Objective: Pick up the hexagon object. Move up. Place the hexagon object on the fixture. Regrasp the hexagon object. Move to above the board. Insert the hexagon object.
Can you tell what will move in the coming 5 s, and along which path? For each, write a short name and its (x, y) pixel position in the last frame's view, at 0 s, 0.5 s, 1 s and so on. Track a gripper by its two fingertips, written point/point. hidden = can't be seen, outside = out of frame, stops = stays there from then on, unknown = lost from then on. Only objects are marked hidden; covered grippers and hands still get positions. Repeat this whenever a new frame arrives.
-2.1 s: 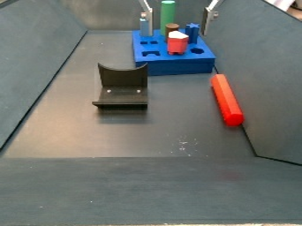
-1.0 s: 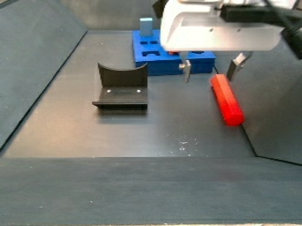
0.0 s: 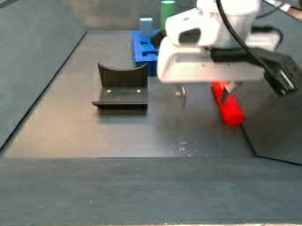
red hexagonal peg: (227, 100) (228, 102) (228, 102) (227, 102) (226, 103) (224, 102) (217, 101) (214, 100) (214, 97) (217, 87) (220, 76)
gripper: (184, 105)/(219, 103) (191, 106)/(229, 104) (212, 112)/(249, 111) (205, 120)/(243, 119) (202, 123)/(239, 122) (199, 116)/(235, 115) (204, 113)/(226, 113) (204, 111)/(220, 111) (207, 109)/(222, 109) (209, 101)/(225, 102) (212, 89)/(228, 89)

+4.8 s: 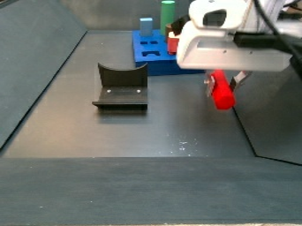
red hexagonal peg: (218, 82) (223, 67) (226, 52) (224, 36) (219, 23) (202, 17) (187, 15) (175, 17) (165, 19) (154, 21) (142, 22)
gripper: (211, 94)/(227, 94) (213, 81)/(231, 81) (218, 64)/(237, 65) (225, 43)/(245, 44) (208, 31)/(226, 33) (191, 25)/(209, 28) (175, 23)/(193, 25) (166, 26)/(184, 28) (155, 28)/(174, 28) (143, 29)/(163, 28) (132, 29)/(152, 28)

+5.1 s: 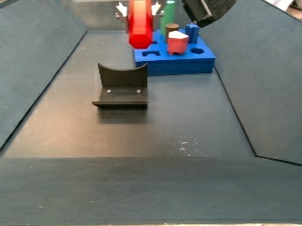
red hexagonal peg: (140, 23) (132, 24) (128, 24) (128, 46) (126, 62) (123, 68) (122, 69) stops
gripper: (130, 29)/(150, 28) (123, 29)/(142, 29) (119, 30)/(138, 30) (120, 54)/(137, 54) (118, 76)/(134, 76) (107, 88)/(135, 87) (101, 75)/(136, 74) (96, 54)/(135, 54) (92, 28)/(133, 26) outside outside

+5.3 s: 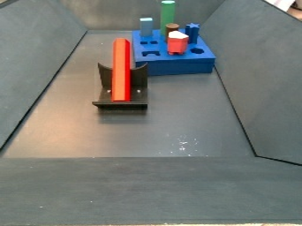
gripper: outside outside outside outside outside outside outside outside outside outside (101, 17)/(139, 15)

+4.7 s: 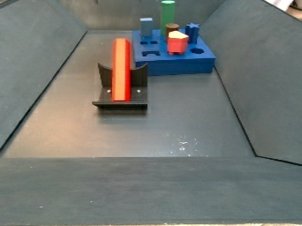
red hexagonal peg: (121, 70) (121, 70) (121, 70) (120, 63) (117, 52) (111, 30) (106, 8) (102, 2) hidden hidden hidden
gripper: (100, 1)/outside (102, 26)/(139, 24) (104, 45)/(139, 43) (112, 56)/(133, 55) (111, 40)/(127, 39) (104, 16)/(121, 15) outside outside outside outside outside

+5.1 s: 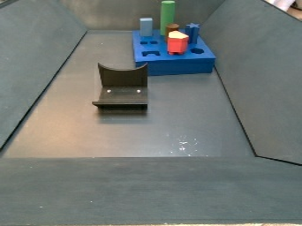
red hexagonal peg: hidden hidden hidden (189, 3) (202, 12) (199, 20) (199, 23) (202, 25) (204, 26) (204, 28) (201, 32)
gripper: outside outside outside outside outside (190, 3)/(205, 3) (191, 7)/(206, 7) (198, 7)/(212, 9) (197, 7)/(211, 9) (199, 14)/(212, 17) (196, 18)/(209, 21)

